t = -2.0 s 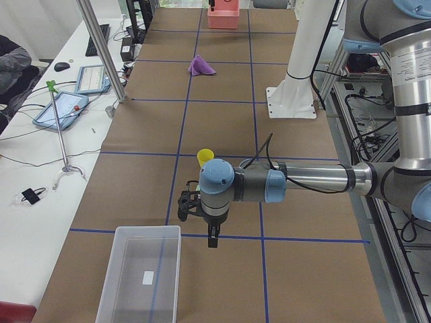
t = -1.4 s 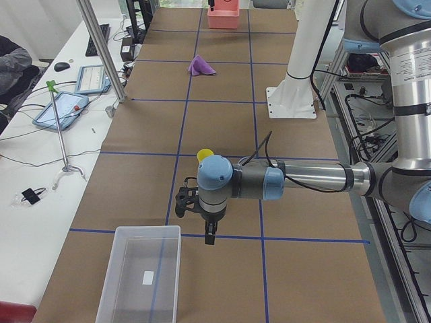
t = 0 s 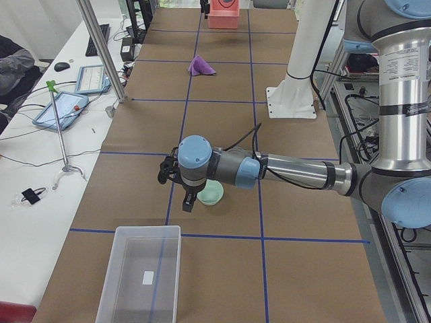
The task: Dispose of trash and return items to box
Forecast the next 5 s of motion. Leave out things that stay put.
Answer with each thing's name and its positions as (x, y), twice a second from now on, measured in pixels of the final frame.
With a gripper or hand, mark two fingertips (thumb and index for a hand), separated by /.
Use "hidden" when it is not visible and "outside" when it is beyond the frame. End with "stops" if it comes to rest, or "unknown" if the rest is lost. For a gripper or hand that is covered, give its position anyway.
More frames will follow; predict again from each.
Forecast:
pale green bowl: (210, 192) (210, 192) (210, 192) (210, 192) (210, 192) (209, 190) (204, 190) (187, 202) (160, 232) (158, 256) (156, 280)
robot's left gripper: (189, 207)/(197, 185) (199, 207)/(204, 186) (202, 211)/(207, 192) (200, 212)/(205, 195) (204, 208)/(206, 201) (205, 202)/(205, 202) (203, 197)/(203, 197) (182, 211)/(182, 211) (152, 245)/(152, 244) (147, 284)/(147, 284) (147, 315)/(147, 314)
robot's right gripper: (205, 21)/(202, 15) (206, 29)/(203, 23) stops

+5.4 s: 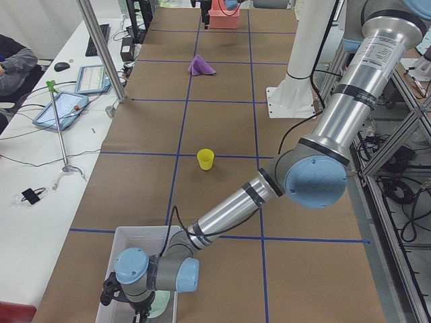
yellow cup: (205, 159) (205, 159) (205, 159) (205, 159) (205, 159) (205, 159) (207, 159) (200, 163) (183, 174) (164, 197) (149, 230)
robot's left gripper: (146, 315)/(147, 312) (130, 298)/(138, 272) (125, 230)/(129, 204) (170, 170)/(174, 151) (190, 166)/(196, 150) (199, 165)/(205, 151) (203, 170)/(206, 165) (204, 162)/(204, 161) (185, 167)/(185, 166) (155, 208)/(155, 207) (141, 247)/(142, 246)

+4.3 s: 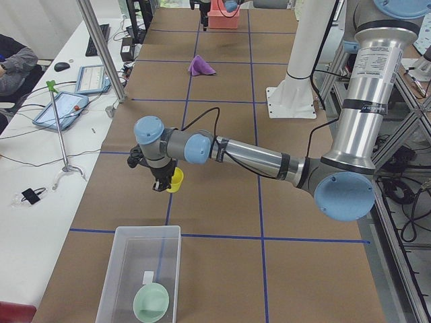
yellow cup: (174, 180) (152, 221) (151, 236) (153, 246) stops
robot's left gripper: (169, 188)/(169, 188) (143, 233)/(144, 232) (144, 251)/(144, 251) (148, 254)/(149, 253) (130, 258)/(144, 237) (134, 225)/(145, 201) (174, 213)/(179, 189) (177, 211)/(182, 188) (177, 213)/(182, 189) stops
robot's right gripper: (204, 33)/(202, 26) (204, 34)/(202, 27) (203, 34)/(201, 27) (203, 34)/(201, 27) (203, 34)/(201, 27) (203, 34)/(201, 27) (202, 35)/(200, 28) (198, 46)/(199, 40) (202, 59)/(202, 51) (204, 64)/(203, 56) (200, 62)/(199, 55)

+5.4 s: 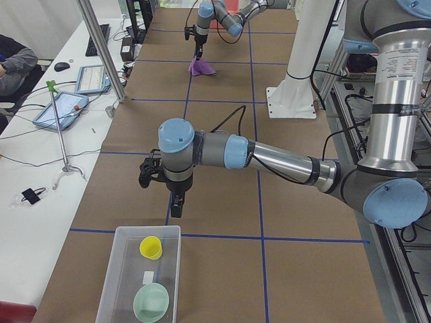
purple cloth: (201, 67) (199, 55) (198, 43) (201, 24) (212, 5) (221, 5) (226, 6) (225, 7) hidden hidden hidden
human hand on the left: outside outside outside outside outside outside outside outside outside (14, 59)/(18, 63) (24, 59)/(28, 64)
robot's left gripper: (178, 215)/(183, 191) (178, 215)/(182, 191) (178, 215)/(183, 191) (179, 221)/(183, 196) (178, 221)/(182, 196) (178, 220)/(182, 196) (179, 221)/(182, 196) (179, 221)/(183, 197) (179, 221)/(183, 197) (180, 222)/(184, 197) (182, 227)/(185, 202)
robot's right gripper: (197, 62)/(196, 57) (195, 59)/(195, 58) (191, 43)/(191, 43) (194, 17)/(194, 17) outside outside outside (222, 3)/(222, 3) (220, 6)/(220, 6) (214, 5)/(213, 1) (213, 4)/outside

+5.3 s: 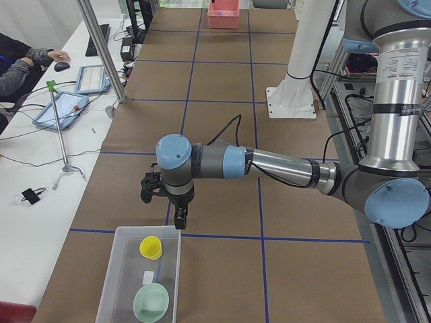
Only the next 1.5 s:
human hand on the left: (29, 59)/(33, 64) (24, 69)/(28, 73) (20, 75)/(24, 78) (15, 77)/(20, 79)
human hand on the right: (61, 61)/(68, 60) (33, 68)/(37, 71) (20, 72)/(25, 77) (19, 74)/(25, 78)

